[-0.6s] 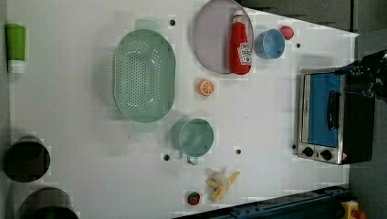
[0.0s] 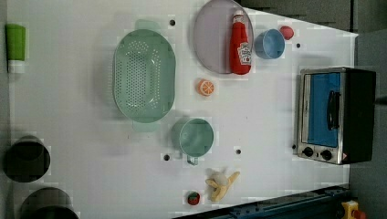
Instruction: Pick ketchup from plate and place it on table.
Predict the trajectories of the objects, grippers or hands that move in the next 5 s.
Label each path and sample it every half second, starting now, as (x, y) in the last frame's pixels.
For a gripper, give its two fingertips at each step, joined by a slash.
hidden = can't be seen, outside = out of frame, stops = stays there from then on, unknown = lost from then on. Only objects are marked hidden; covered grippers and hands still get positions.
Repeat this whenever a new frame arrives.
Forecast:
red ketchup bottle: (240, 45) (240, 45) (240, 45) (240, 45) (240, 45) (240, 44) (242, 39) (244, 38) (265, 46) (334, 42) (337, 73)
black robot gripper: outside outside (255, 71)/(275, 80) (250, 63)/(268, 71) (242, 50)/(257, 56) (229, 46)/(242, 51) (229, 44)/(241, 48) (230, 45)/(242, 47) (250, 51)/(262, 54) (314, 46)/(326, 51) (318, 76)/(330, 80)

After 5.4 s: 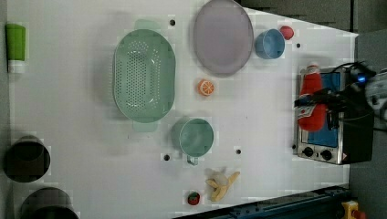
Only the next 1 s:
red ketchup bottle: (311, 101) (284, 109) (272, 109)
black robot gripper: (294, 103)/(308, 108) (269, 111)/(283, 114) (258, 111)/(271, 114)

